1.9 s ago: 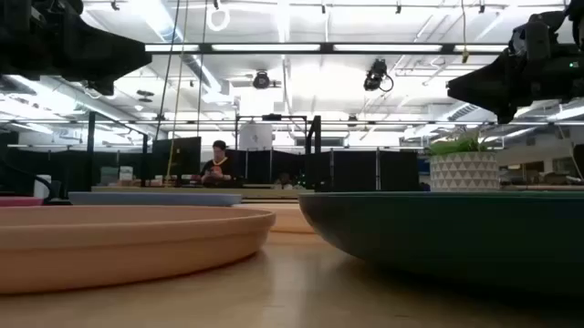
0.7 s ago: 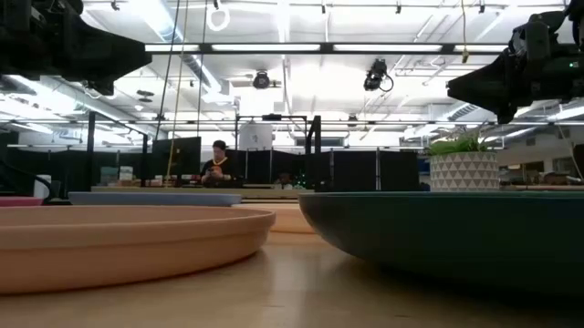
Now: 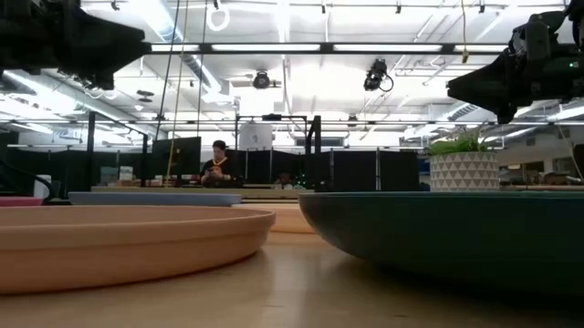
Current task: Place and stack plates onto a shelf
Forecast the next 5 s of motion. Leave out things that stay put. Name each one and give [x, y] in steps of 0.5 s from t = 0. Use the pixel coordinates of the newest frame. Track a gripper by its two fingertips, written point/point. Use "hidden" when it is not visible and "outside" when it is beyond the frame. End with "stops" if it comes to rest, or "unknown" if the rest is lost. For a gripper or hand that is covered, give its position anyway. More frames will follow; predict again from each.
orange plate: hidden hidden hidden hidden hidden hidden [477, 186] [399, 136] [311, 134] [260, 144] [264, 152]
robot's left gripper: [151, 46]/[145, 35] [148, 27]/[140, 13] outside outside outside [175, 11]/[170, 4] [174, 22]/[167, 19] [174, 16]/[168, 9] [174, 3]/outside outside outside
robot's right gripper: [447, 88]/[447, 95] [447, 77]/[446, 85] [448, 40]/[446, 46] [432, 104]/[430, 107] [456, 172]/[452, 170] [474, 211]/[472, 207] [476, 197]/[476, 197] [414, 101]/[414, 102] [323, 113]/[322, 113] [275, 140]/[275, 140] [281, 149]/[281, 149]

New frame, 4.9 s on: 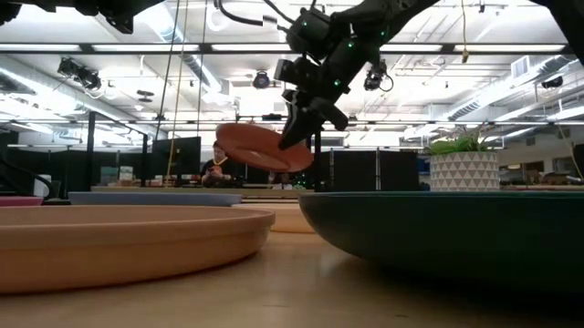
orange plate: [265, 148] [260, 171] [262, 178] stops
robot's left gripper: outside outside outside outside outside outside outside [216, 51]/[213, 42] [208, 139]/[210, 134] [211, 172]/[217, 173] [196, 196]/[203, 202]
robot's right gripper: [280, 147]/[280, 146] [283, 163]/[282, 161] [284, 162]/[281, 158] [271, 155]/[269, 150] [282, 171]/[280, 165] [286, 164]/[285, 158] [337, 123]/[335, 120] [371, 105]/[369, 104] [367, 102]/[368, 101] [376, 123]/[378, 119] [378, 119]/[379, 115]

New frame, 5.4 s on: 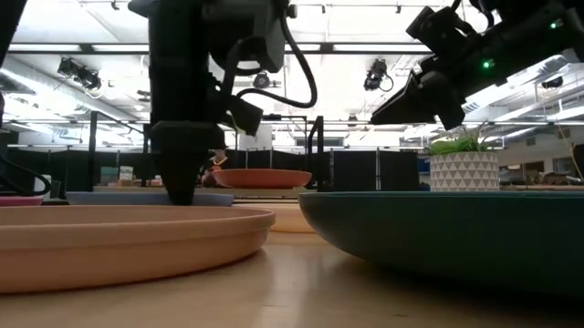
blue plate: [150, 204] [196, 174] [243, 144] [258, 157] [262, 171] stops
light peach plate: [296, 218] [296, 218] [296, 218] [296, 218] [296, 218] [296, 218] [285, 203] [259, 165] [233, 127] [207, 119] [181, 155]
robot's left gripper: [181, 207]/[182, 211] [193, 93]/[193, 93] [236, 119]/[236, 119] [251, 147]/[251, 147] [251, 134]/[247, 134] [235, 126]/[223, 123] [262, 184]/[246, 190] [239, 219]/[224, 226] [198, 142]/[198, 142] [176, 121]/[176, 122] [161, 155]/[161, 155]

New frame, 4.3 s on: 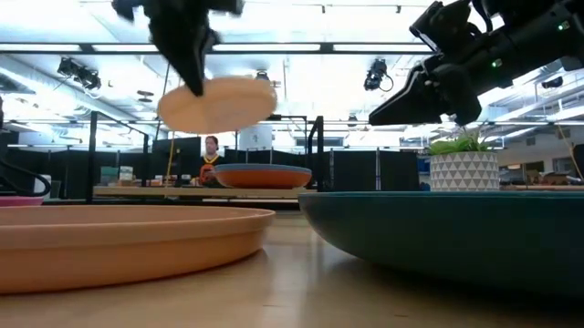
light peach plate: [217, 105] [191, 140] [165, 176] [167, 178] [169, 180] [170, 181] hidden hidden hidden hidden [170, 181]
salmon plate: [100, 245] [100, 245] [100, 245] [100, 245] [100, 245] [100, 237] [100, 216] [100, 195] [121, 181] [146, 170] [172, 158]
robot's left gripper: [201, 97]/[200, 97] [161, 146]/[160, 147] [164, 174]/[164, 174] [171, 179]/[170, 179] [169, 162]/[168, 159] [127, 200]/[122, 195] [134, 224]/[128, 223] [145, 191]/[145, 191] [189, 137]/[189, 137] [172, 141]/[172, 141] [164, 143]/[164, 143]

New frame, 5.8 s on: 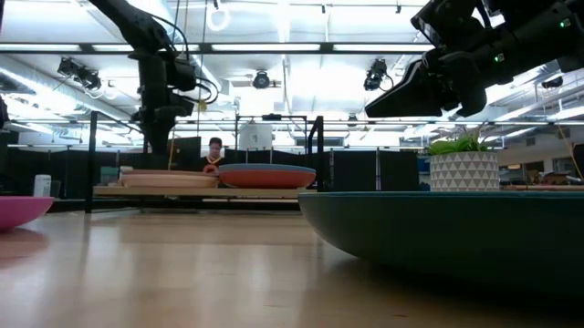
magenta plate: [7, 211] [7, 211] [7, 211] [7, 211] [11, 210] [14, 209] [80, 190] [162, 166] [245, 142] [263, 147] [266, 158]
robot's left gripper: [157, 152]/[162, 153] [178, 150]/[178, 145] [158, 137]/[157, 131] [82, 148]/[92, 147] outside/[7, 197] outside [77, 102]/[77, 102] [194, 106]/[194, 106] [247, 129]/[247, 129] [254, 153]/[254, 153] [258, 144]/[254, 146]
robot's right gripper: [367, 113]/[367, 112] [370, 118]/[369, 115] [370, 117]/[369, 116] [360, 107]/[360, 104] [348, 90]/[346, 89] [351, 84]/[349, 84] [352, 84]/[349, 85] [361, 90]/[357, 91] [387, 96]/[381, 98] [403, 91]/[397, 92] [407, 91]/[401, 93]

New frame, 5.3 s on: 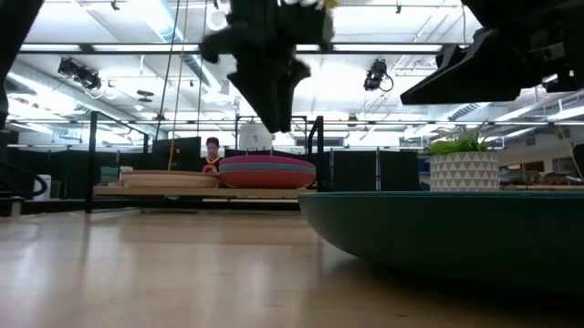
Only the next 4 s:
dark green plate: [474, 239] [474, 239] [474, 239] [450, 219] [317, 135] [245, 129] [258, 148] [266, 158] [267, 159]
robot's left gripper: [284, 131]/[274, 131] [291, 134]/[255, 142] [327, 169]/[277, 193] [301, 217]/[300, 218] [209, 113]/[209, 113] [215, 113]/[215, 113] [251, 140]/[251, 140] [262, 133]/[257, 133] [293, 132]/[283, 133]
robot's right gripper: [410, 99]/[404, 100] [408, 101]/[403, 101] [411, 106]/[405, 107] [410, 104]/[404, 105] [404, 99]/[401, 100] [405, 97]/[402, 98] [415, 93]/[410, 94] [416, 92]/[412, 93] [422, 124]/[418, 123]

